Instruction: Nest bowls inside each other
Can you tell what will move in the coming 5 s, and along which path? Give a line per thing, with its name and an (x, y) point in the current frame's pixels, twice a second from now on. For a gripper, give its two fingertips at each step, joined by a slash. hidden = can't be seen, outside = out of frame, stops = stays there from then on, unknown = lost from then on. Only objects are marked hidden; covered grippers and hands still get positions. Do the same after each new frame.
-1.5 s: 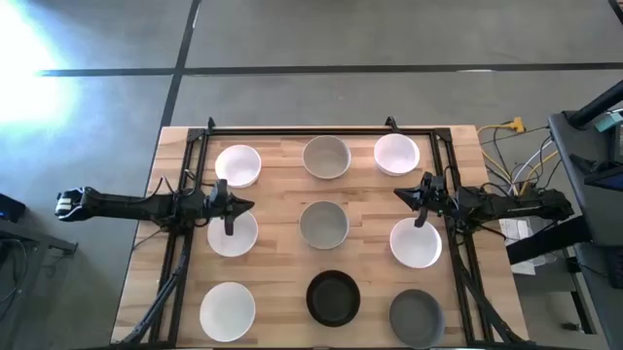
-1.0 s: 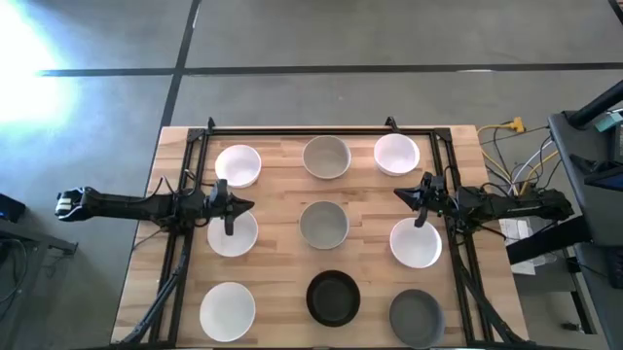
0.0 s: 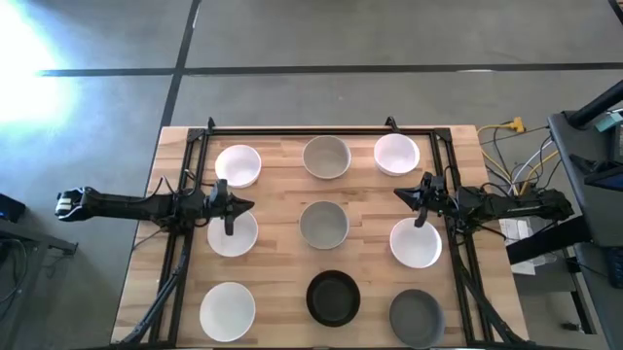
robot's left gripper: (256, 207)/(256, 207) (256, 207)/(256, 207) (256, 207)/(256, 207) (256, 207)/(256, 207) (256, 207)/(256, 207) (256, 207)/(256, 207) (256, 207)/(256, 207) (256, 207)/(256, 207) (256, 206)/(256, 206) (256, 192)/(256, 192) (203, 141)/(203, 141)
robot's right gripper: (393, 191)/(393, 191) (393, 191)/(393, 191) (394, 190)/(394, 190) (395, 187)/(395, 187) (399, 179)/(399, 179) (406, 169)/(406, 169) (411, 165)/(411, 165) (391, 159)/(391, 159) (339, 159)/(339, 159) (312, 179)/(312, 179) (325, 180)/(325, 180)

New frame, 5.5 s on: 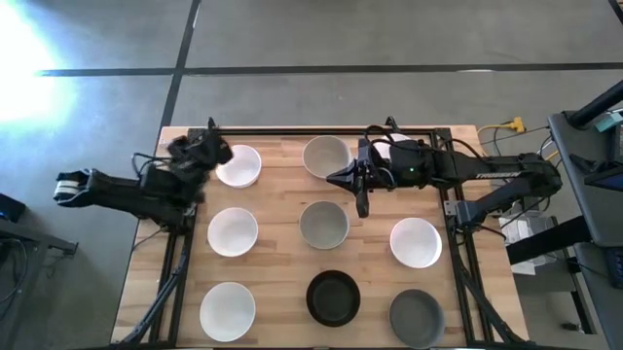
robot's left gripper: (230, 129)/(230, 129) (266, 132)/(266, 132) (258, 133)/(258, 133) (262, 148)/(262, 148) (255, 173)/(255, 173) (254, 184)/(254, 184) (259, 185)/(259, 185) (259, 185)/(259, 185) (264, 183)/(264, 183) stops
robot's right gripper: (327, 180)/(327, 180) (348, 194)/(348, 194) (346, 178)/(346, 178) (338, 186)/(338, 186) (354, 198)/(355, 197) (402, 208)/(407, 201) (412, 223)/(416, 216) (412, 227)/(413, 219) (412, 232)/(413, 226) (409, 234)/(409, 234) (388, 228)/(388, 228)

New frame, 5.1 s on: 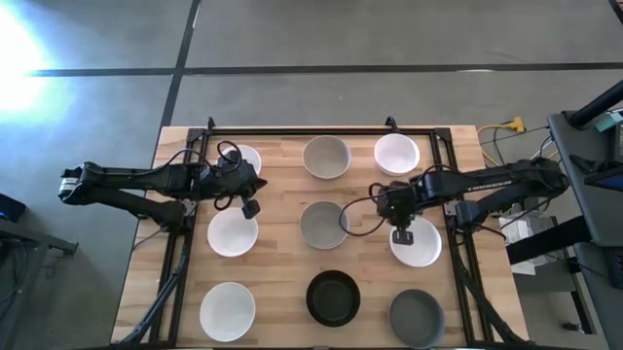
wide white bowl: (416, 242) (416, 242) (416, 242) (416, 242) (394, 251) (379, 236) (329, 214) (317, 211) (316, 213) (320, 213) (322, 219)
robot's left gripper: (267, 182)/(267, 182) (267, 182)/(267, 182) (267, 182)/(267, 182) (267, 182)/(267, 182) (267, 182)/(267, 182) (267, 182)/(267, 182) (256, 181)/(256, 181) (237, 177)/(237, 177) (234, 184)/(234, 184) stops
robot's right gripper: (388, 222)/(388, 222) (396, 226)/(394, 219) (397, 227)/(395, 220) (398, 231)/(396, 225) (386, 228)/(386, 228) (374, 213)/(374, 213) (330, 192)/(330, 192) (314, 191)/(314, 191) (329, 197)/(329, 197) (332, 195)/(332, 195) (336, 202)/(336, 202)

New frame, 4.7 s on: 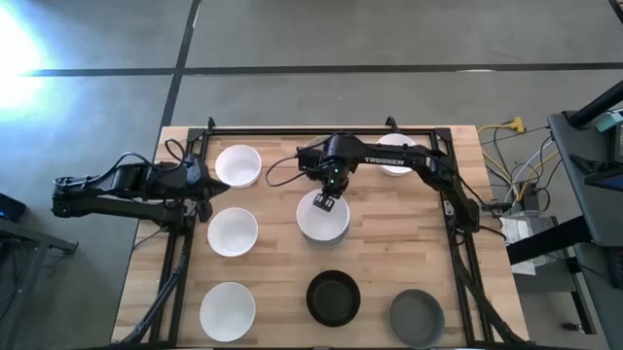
wide white bowl: (323, 215) (322, 221) (320, 227) stops
robot's left gripper: (234, 189)/(234, 189) (233, 189)/(233, 189) (233, 190)/(233, 190) (233, 189)/(233, 189) (234, 188)/(234, 188) (235, 189)/(235, 189) (235, 189)/(235, 189) (233, 189)/(233, 189) (230, 188)/(230, 188) (228, 187)/(228, 187) (237, 174)/(237, 174)
robot's right gripper: (334, 197)/(334, 197) (336, 205)/(336, 205) (328, 211)/(329, 209) (324, 206)/(327, 201) (335, 212)/(335, 212) (319, 209)/(319, 209) (302, 236)/(302, 236) (300, 251)/(300, 251) (301, 247)/(301, 247) (291, 203)/(291, 203) (352, 138)/(352, 138)

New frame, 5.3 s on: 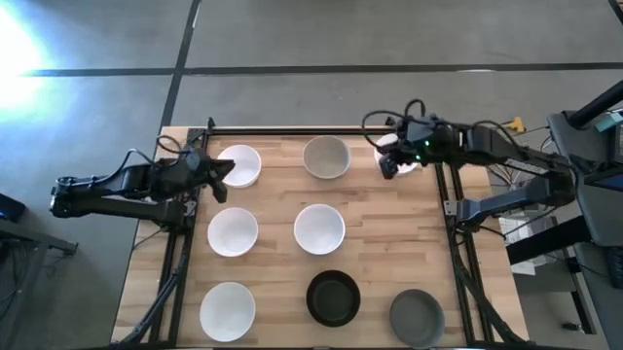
white bowl: (237, 166) (237, 166) (237, 166) (237, 167) (236, 168) (260, 167) (287, 181) (315, 199) (326, 211) (326, 217) (324, 226)
robot's left gripper: (238, 163)/(240, 165) (246, 164)/(255, 170) (256, 165)/(263, 172) (254, 175)/(259, 180) (250, 181)/(251, 181) (259, 182)/(259, 182) (282, 216)/(282, 216) (294, 216)/(294, 216) (304, 221)/(304, 221) (301, 232)/(301, 232) (299, 235)/(299, 235)
robot's right gripper: (377, 150)/(377, 150) (368, 159)/(368, 159) (366, 163)/(366, 163) (366, 165)/(366, 165) (365, 168)/(365, 168) (365, 170)/(365, 170) (369, 181)/(369, 181) (383, 198)/(383, 198) (394, 194)/(394, 194) stops

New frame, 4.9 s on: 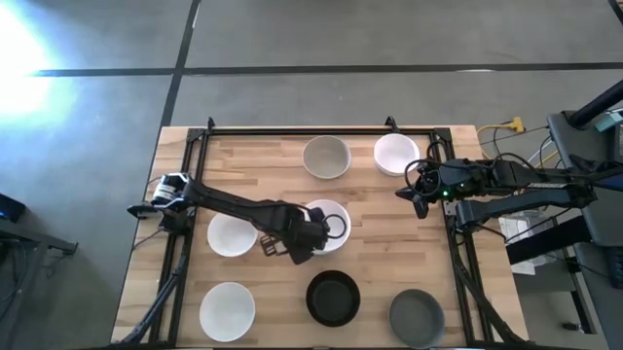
white bowl: (233, 232) (233, 232) (233, 232) (233, 232) (233, 232) (233, 232) (233, 232) (233, 232) (249, 237) (269, 244) (273, 245)
robot's left gripper: (301, 235)/(301, 235) (297, 236)/(297, 236) (301, 238)/(301, 238) (300, 238)/(300, 238) (306, 235)/(299, 239) (277, 217)/(271, 225) (248, 206)/(243, 215) (249, 204)/(247, 213) (250, 212)/(248, 217) (262, 202)/(262, 202) (266, 213)/(266, 216)

